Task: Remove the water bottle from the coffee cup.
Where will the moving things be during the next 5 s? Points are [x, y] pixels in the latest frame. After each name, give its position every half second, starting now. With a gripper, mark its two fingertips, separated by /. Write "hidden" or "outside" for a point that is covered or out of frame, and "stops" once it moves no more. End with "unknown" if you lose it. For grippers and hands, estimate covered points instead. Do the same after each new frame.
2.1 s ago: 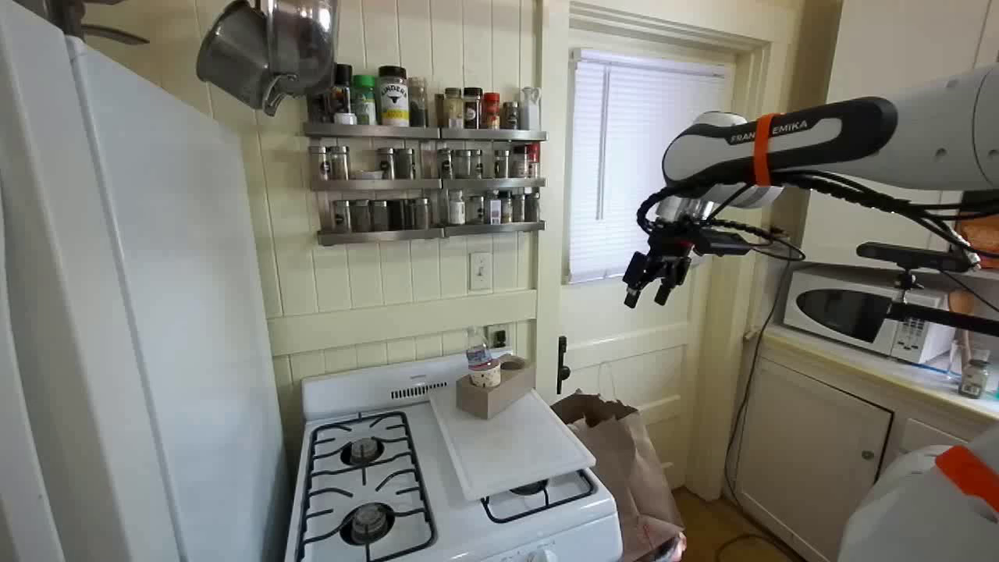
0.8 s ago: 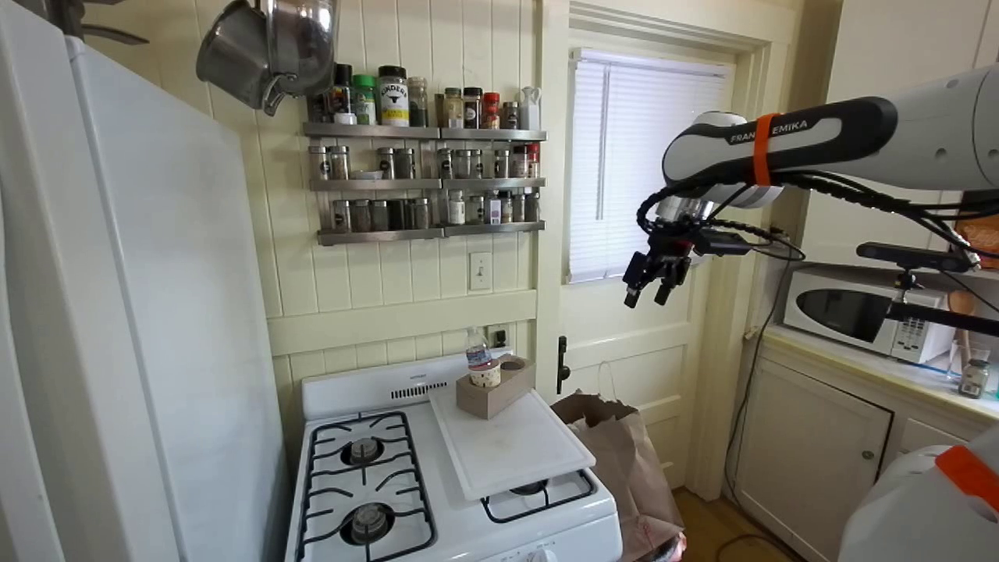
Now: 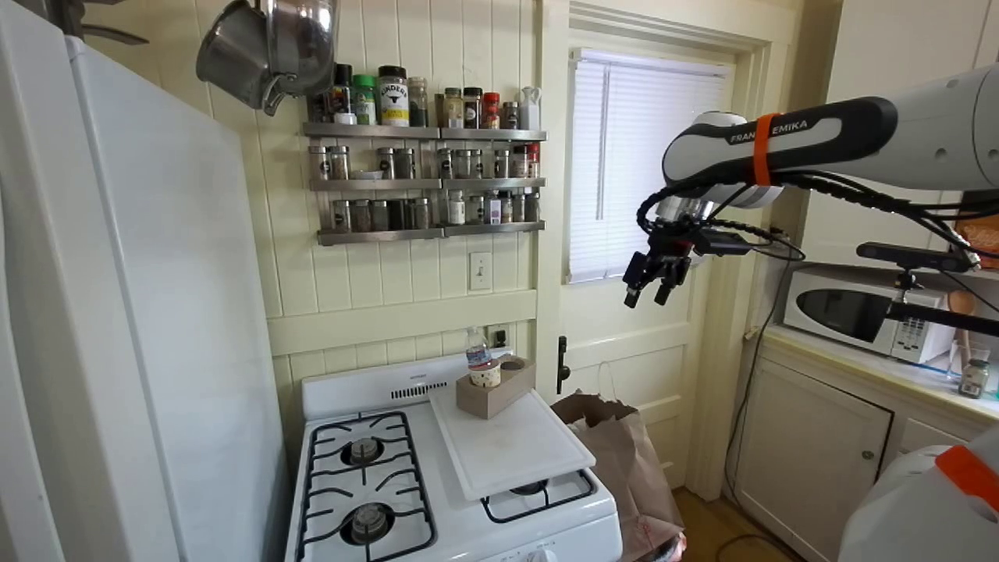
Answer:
gripper: [659, 304]/[631, 307] [659, 304]/[631, 307] [659, 304]/[631, 307] [659, 304]/[631, 307] [659, 304]/[631, 307] [659, 304]/[631, 307] [659, 304]/[631, 307] [637, 285]/[609, 290] [584, 291]/[557, 296] [571, 297]/[545, 303] [565, 307]/[539, 314]

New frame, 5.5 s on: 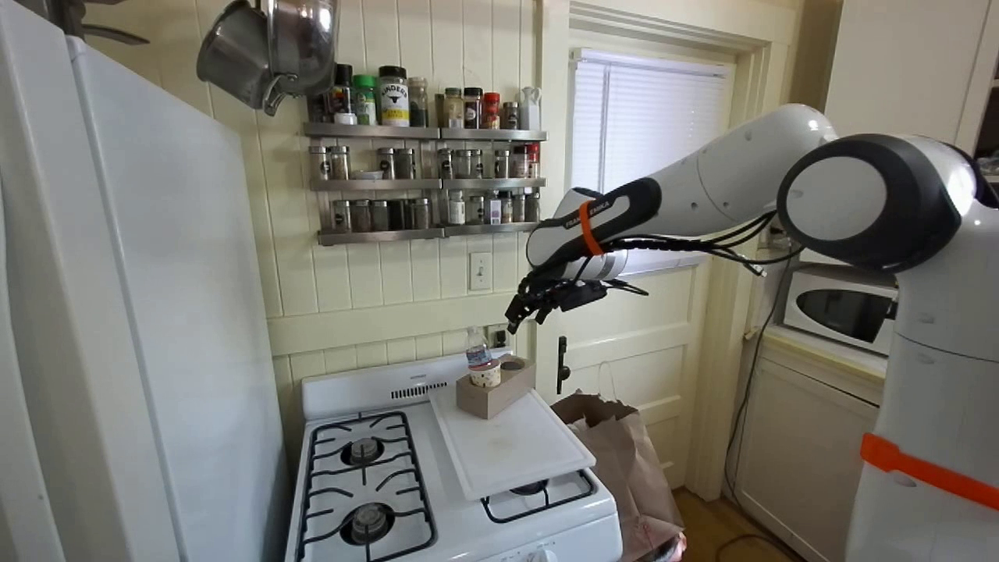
gripper: [537, 323]/[512, 333] [517, 325]/[492, 336] [515, 324]/[490, 335] [507, 335]/[482, 345] [488, 331]/[462, 341] [480, 331]/[457, 340] [468, 332]/[459, 336] [461, 325]/[461, 325] [462, 314]/[458, 315] [480, 304]/[463, 314] [488, 309]/[464, 322]

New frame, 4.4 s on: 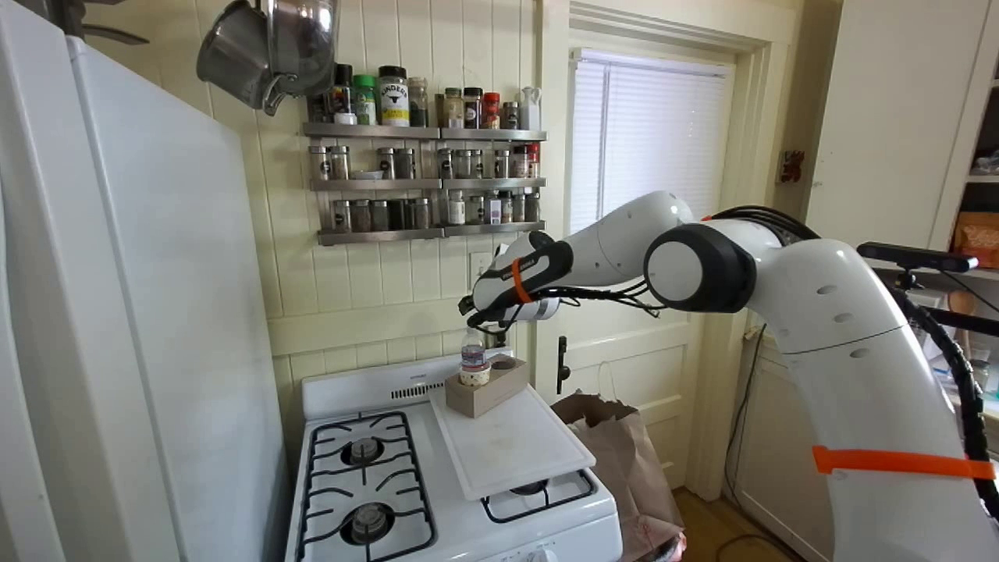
clear plastic water bottle: [473, 362] [473, 362] [473, 362] [473, 362] [471, 361] [470, 361] [471, 362] [471, 362] [469, 361] [464, 353] [458, 343]
gripper: [477, 306]/[462, 313] [488, 307]/[464, 320] [491, 317]/[467, 328] [483, 332]/[466, 340] [472, 334]/[468, 335] [473, 333]/[468, 335] [479, 326]/[461, 335] [473, 330]/[461, 336] [468, 330]/[460, 334] [466, 325]/[458, 328] [462, 308]/[453, 311]

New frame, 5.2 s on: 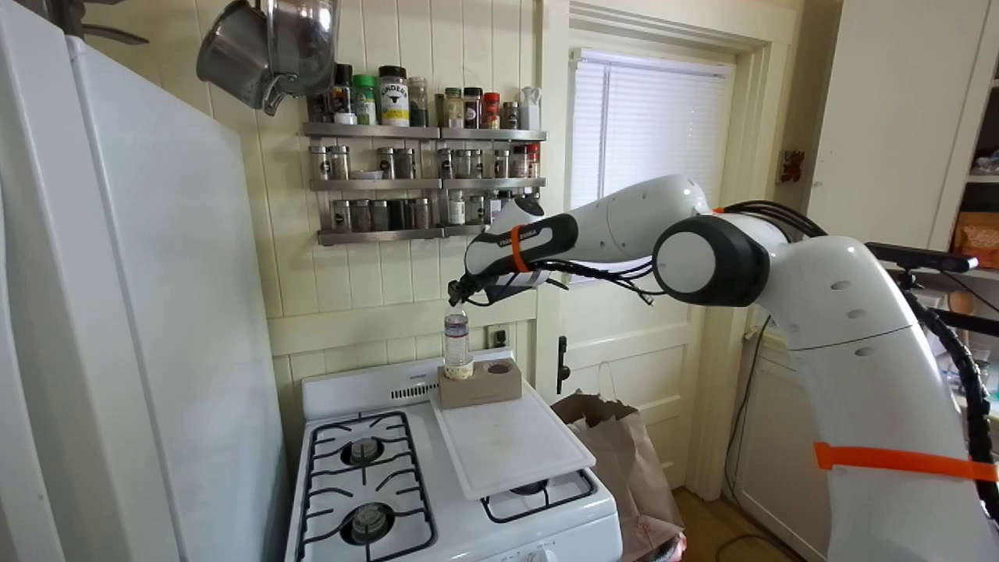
clear plastic water bottle: [456, 339] [456, 325] [461, 332] [468, 346] [478, 370] [485, 389] stops
gripper: [461, 301]/[452, 304] [462, 289]/[454, 292] [467, 292]/[459, 295] [473, 307]/[466, 310] [481, 329]/[474, 334] [487, 349]/[481, 354] [487, 348]/[481, 353] [488, 352]/[483, 358] [491, 356]/[485, 363] [496, 339]/[482, 353] [509, 327]/[493, 345]

